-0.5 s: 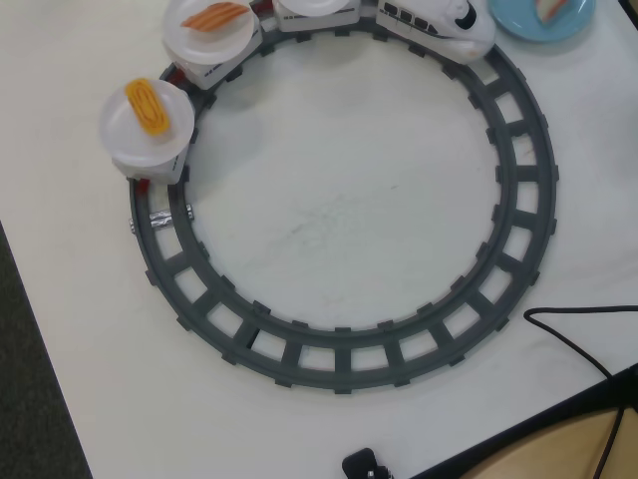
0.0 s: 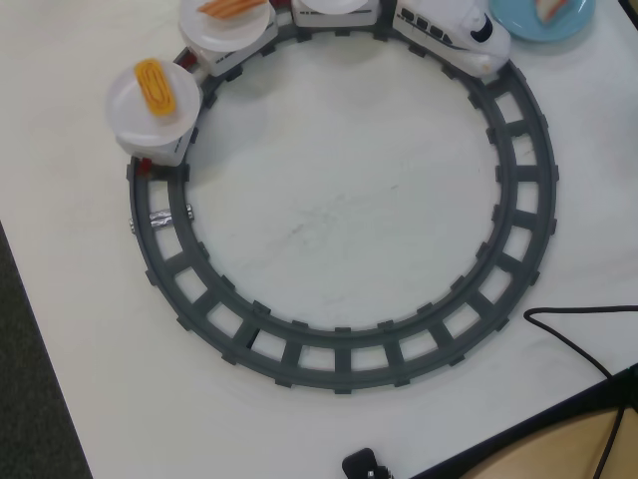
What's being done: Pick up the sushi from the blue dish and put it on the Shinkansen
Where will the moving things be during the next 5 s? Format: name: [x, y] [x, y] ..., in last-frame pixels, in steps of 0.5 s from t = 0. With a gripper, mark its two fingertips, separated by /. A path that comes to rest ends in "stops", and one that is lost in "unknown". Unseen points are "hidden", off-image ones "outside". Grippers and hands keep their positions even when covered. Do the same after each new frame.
red and white octopus sushi: [550, 7] [550, 7] [550, 7] [550, 7] [550, 7] [550, 7] [550, 7] [550, 7] [550, 7] [552, 9] [563, 13]
white toy Shinkansen locomotive: [454, 32] [468, 41] [482, 50] [494, 62] [505, 76] [515, 93] [522, 112] [528, 133] [532, 152] [536, 172] [536, 192]
train car with white plate: [336, 8] [355, 10] [375, 12] [393, 14] [412, 17] [431, 22] [449, 27] [465, 34] [481, 43] [495, 55] [508, 69]
train car with white plate: [228, 27] [246, 22] [264, 18] [282, 14] [300, 11] [320, 8] [339, 8] [358, 9] [377, 11] [395, 14] [414, 18]
train car with white plate: [154, 111] [164, 93] [174, 75] [185, 61] [200, 46] [214, 35] [230, 27] [249, 22] [267, 17] [286, 13] [305, 10]
orange salmon sushi: [231, 6] hidden hidden hidden hidden hidden hidden hidden hidden [424, 1] [436, 5]
yellow egg sushi: [155, 87] [165, 69] [175, 51] [187, 35] [203, 22] [218, 13] [233, 8] [249, 4] [266, 2] [278, 0] hidden
white robot gripper: outside outside outside outside outside outside outside outside [537, 2]/[567, 14] [542, 3]/[564, 15] [554, 6]/[575, 18]

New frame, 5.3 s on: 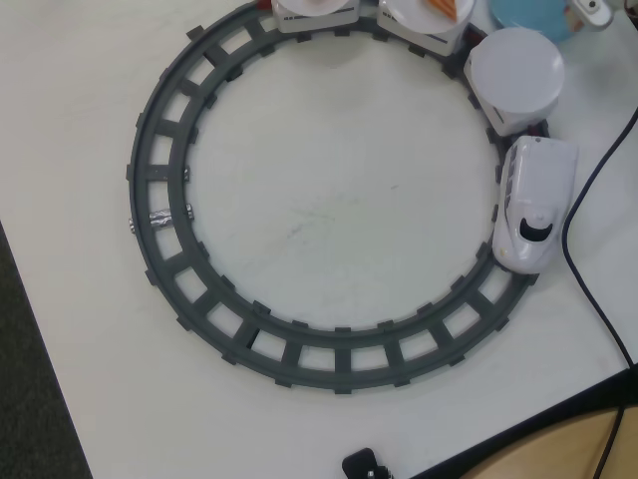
red and white octopus sushi: [577, 14] [574, 49] [571, 85] [572, 118] [572, 152] [565, 174] [560, 192] [556, 208] [549, 230] [540, 251] [534, 263]
white toy Shinkansen locomotive: [535, 204] [530, 222] [523, 241] [513, 259] [502, 277] [489, 294] [475, 308] [460, 320] [441, 331] [420, 340] [408, 344]
train car with white plate: [515, 79] [524, 97] [532, 115] [536, 134] [540, 153] [540, 175] [540, 194] [537, 211] [533, 231] [525, 249] [519, 259]
train car with white plate: [426, 20] [443, 25] [461, 31] [477, 40] [492, 50] [505, 66] [516, 81] [525, 95] [532, 114] [538, 133] [541, 143]
train car with white plate: [316, 9] [334, 8] [353, 8] [372, 11] [392, 13] [412, 17] [429, 21] [444, 26] [461, 32] [476, 40] [485, 45]
orange salmon sushi: [443, 7] [455, 12] [469, 18] [483, 31] [498, 44] [510, 61] [521, 76] [528, 92] [535, 111] [540, 130] [541, 142]
yellow egg sushi: hidden hidden hidden hidden hidden hidden [438, 2] [459, 5] [476, 14] [491, 28] [499, 36]
white robot gripper: [567, 8]/[589, 20] [563, 42]/[586, 55] [560, 77]/[584, 89] [559, 112]/[586, 120] [558, 148]/[587, 151] [550, 170]/[580, 173] [545, 182]/[579, 186] [544, 181]/[584, 185] outside outside outside

